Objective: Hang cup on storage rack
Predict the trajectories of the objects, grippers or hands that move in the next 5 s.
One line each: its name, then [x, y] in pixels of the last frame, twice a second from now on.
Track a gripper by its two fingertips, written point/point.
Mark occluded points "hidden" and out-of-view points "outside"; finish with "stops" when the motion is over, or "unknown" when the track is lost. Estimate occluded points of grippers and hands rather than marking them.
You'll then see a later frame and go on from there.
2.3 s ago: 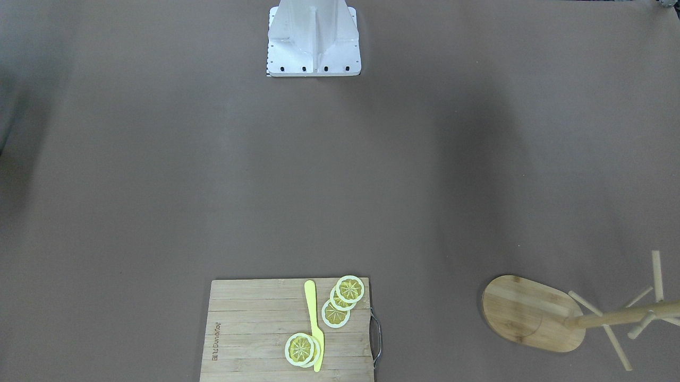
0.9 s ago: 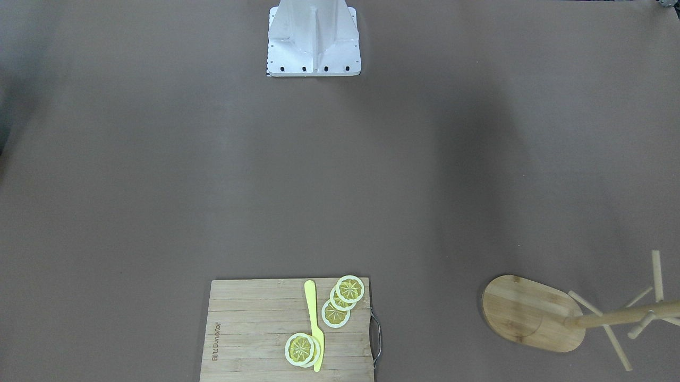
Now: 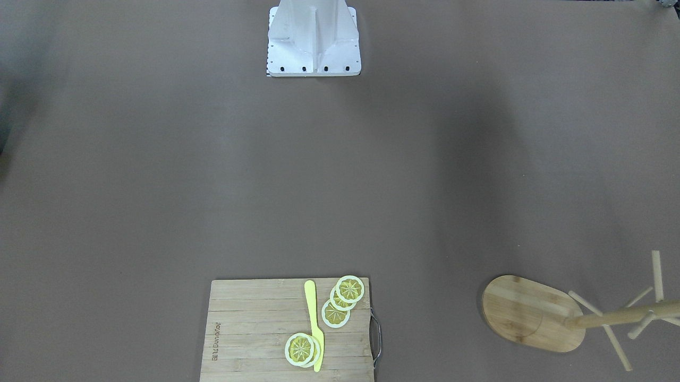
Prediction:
blue mug with yellow interior: hidden hidden [1, 146] [0, 150] [37, 174] [108, 191] [203, 192] [266, 191] [311, 190] stops
robot's right gripper: outside outside outside outside outside [80, 188]/[78, 187] [189, 176]/[188, 176] [262, 175]/[260, 174] [298, 177]/[296, 176] [298, 177]/[297, 176] [306, 183]/[293, 174]

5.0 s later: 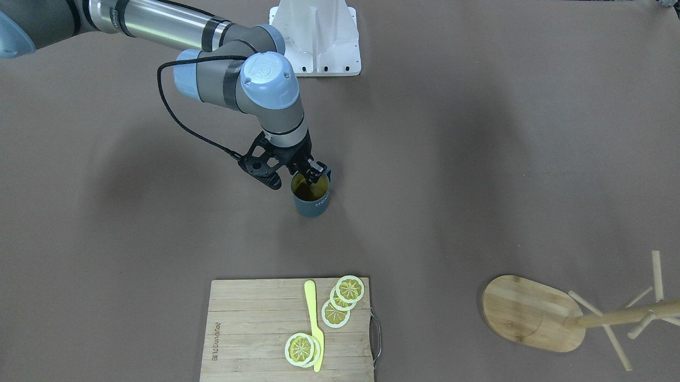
robot's left gripper: outside outside [673, 159]/[627, 145] [628, 161]/[583, 141] [569, 168]/[528, 144] [510, 178]/[471, 151] [430, 178]/[396, 152] [379, 167]/[348, 144] [355, 174]/[325, 154] [343, 179]/[314, 158] [338, 183]/[313, 164]
robot's right gripper: [306, 183]/[293, 174] [318, 183]/[286, 164] [270, 169]/[237, 151] [186, 168]/[150, 155] [95, 173]/[56, 166] [19, 168]/outside outside outside stops

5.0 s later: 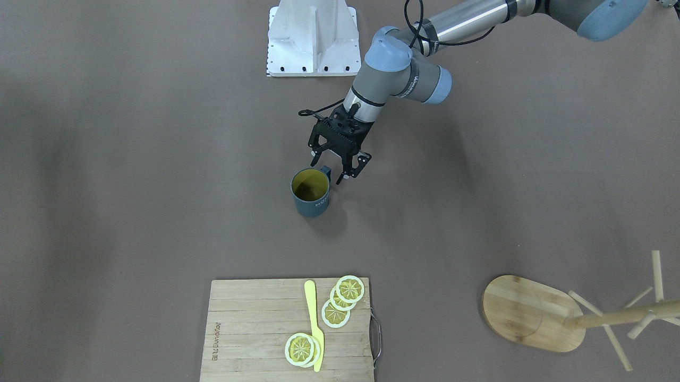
blue mug with yellow interior: [311, 192] [311, 192] [329, 202] [350, 213] [371, 225] [434, 268] [516, 312] [555, 329] [575, 335] [595, 341] [599, 341]
robot's left gripper: [338, 183]/[313, 164] [334, 185]/[319, 175] [325, 180]/[318, 175] [331, 179]/[323, 174] [373, 204]/[365, 201] [419, 240]/[413, 238] [488, 280]/[487, 280] [531, 314]/[536, 315] [556, 328]/[565, 331] [561, 324]/[571, 327] [564, 317]/[575, 320]

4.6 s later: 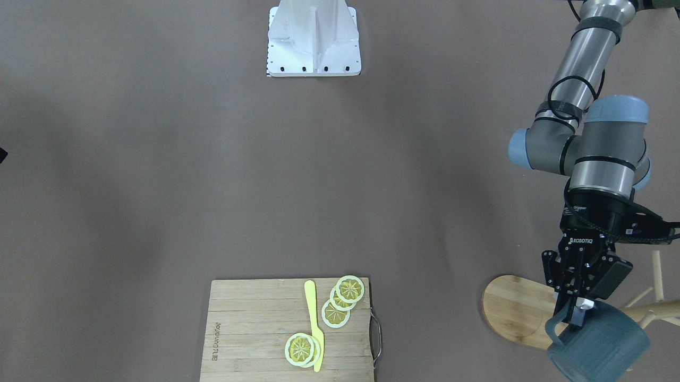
blue mug with yellow interior: [598, 342] [600, 341] [601, 340] [604, 335] [608, 328] [612, 322] [617, 316] [620, 326] [622, 333] stops
robot's left gripper: [562, 323]/[572, 326] [563, 317]/[574, 320] [566, 317]/[576, 320] [573, 320]/[584, 323] [577, 311]/[588, 314] [581, 299]/[592, 302] [587, 293]/[598, 296] [600, 297]/[613, 299] [594, 291]/[639, 300] [627, 275]/outside outside

